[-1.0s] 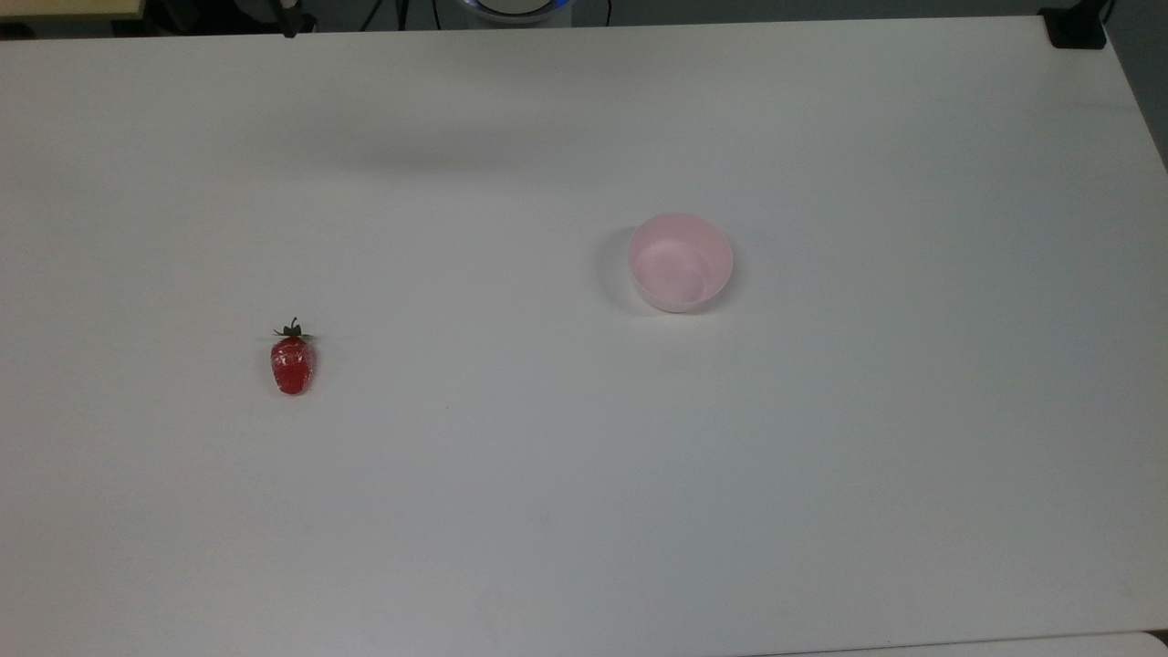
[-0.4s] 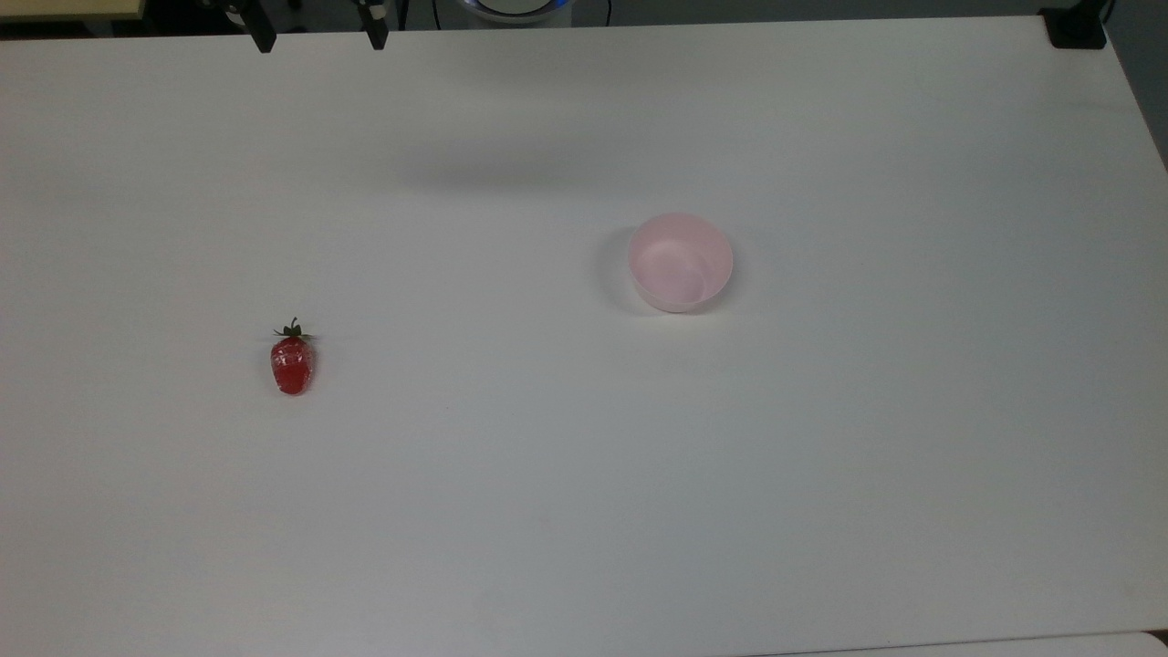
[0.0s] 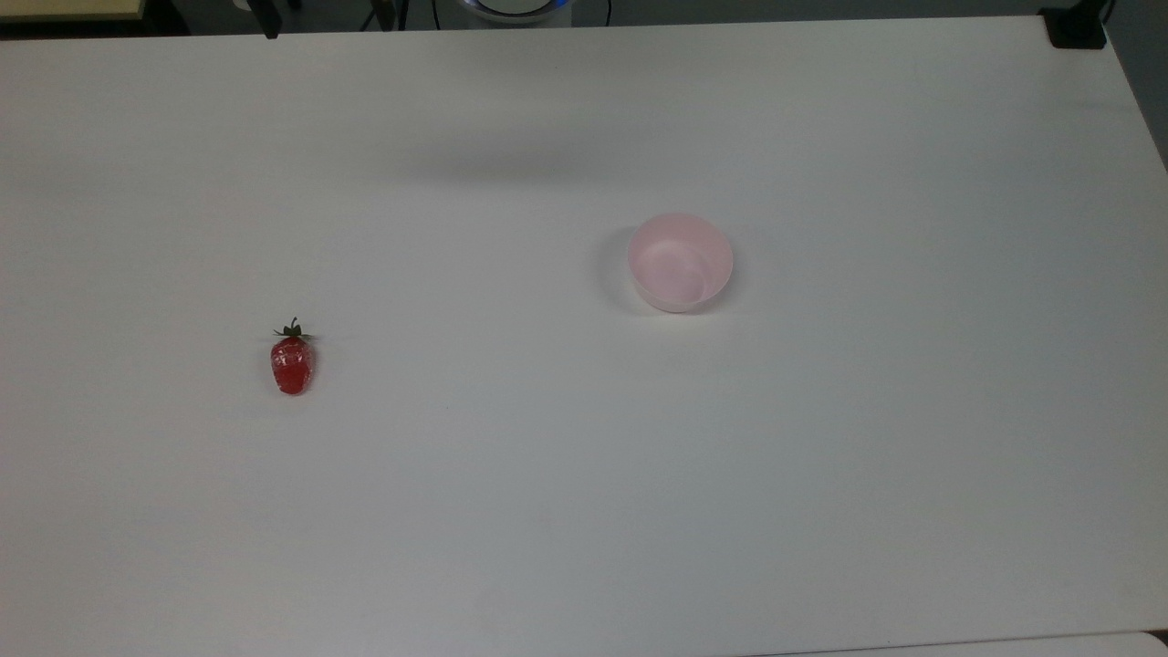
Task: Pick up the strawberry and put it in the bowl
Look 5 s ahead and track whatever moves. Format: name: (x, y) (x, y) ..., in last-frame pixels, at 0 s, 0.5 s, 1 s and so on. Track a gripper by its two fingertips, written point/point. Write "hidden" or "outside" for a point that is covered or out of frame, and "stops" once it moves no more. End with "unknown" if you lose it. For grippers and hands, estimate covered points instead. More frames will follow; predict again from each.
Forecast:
red strawberry: (292, 361) (292, 361) (292, 361) (292, 361) (292, 361) (292, 361) (291, 358) (286, 340) (281, 329) stops
gripper: (280, 28)/(384, 22) (297, 26)/(400, 12) (378, 73)/(482, 53) (342, 237)/(440, 229) (247, 349)/(337, 345) (270, 392)/(339, 387) (263, 391)/(306, 388) (277, 377)/(298, 376) (263, 359)/(315, 352) (253, 324)/(327, 291) (247, 348)/(311, 319)

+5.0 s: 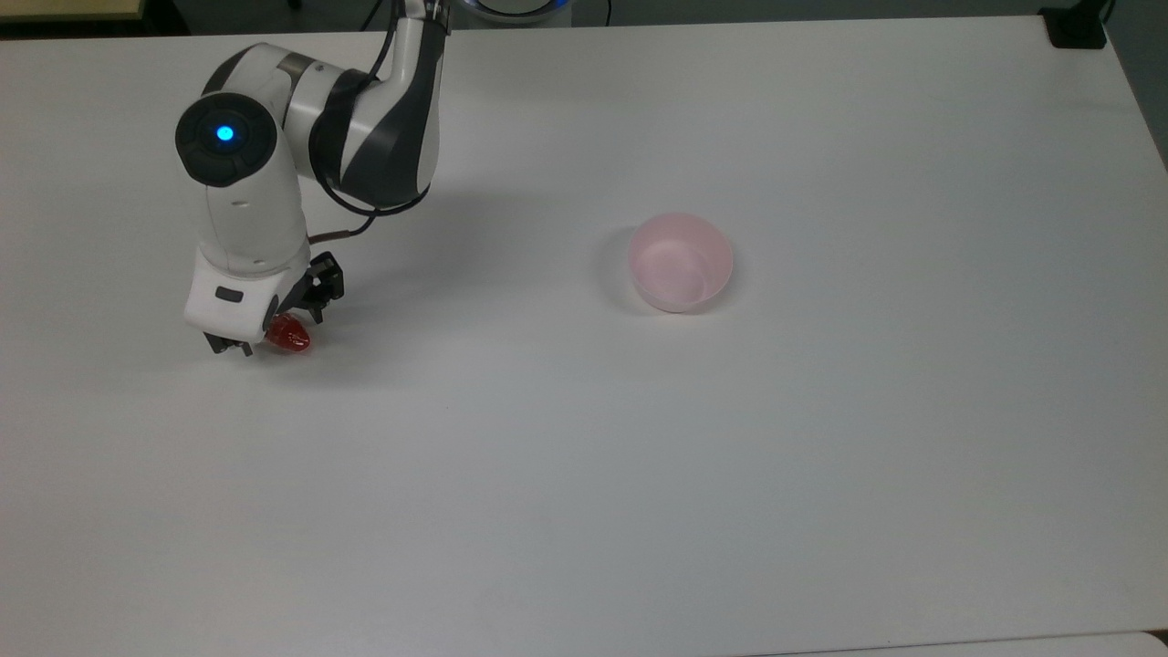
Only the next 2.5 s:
red strawberry: (281, 328) (281, 330) (300, 332) (447, 290) (613, 244) (668, 265)
gripper: (247, 348)/(311, 319) (267, 349)/(299, 334) (266, 351)/(300, 336) (419, 307)/(454, 293) (618, 241)/(649, 227) (641, 272)/(705, 255)

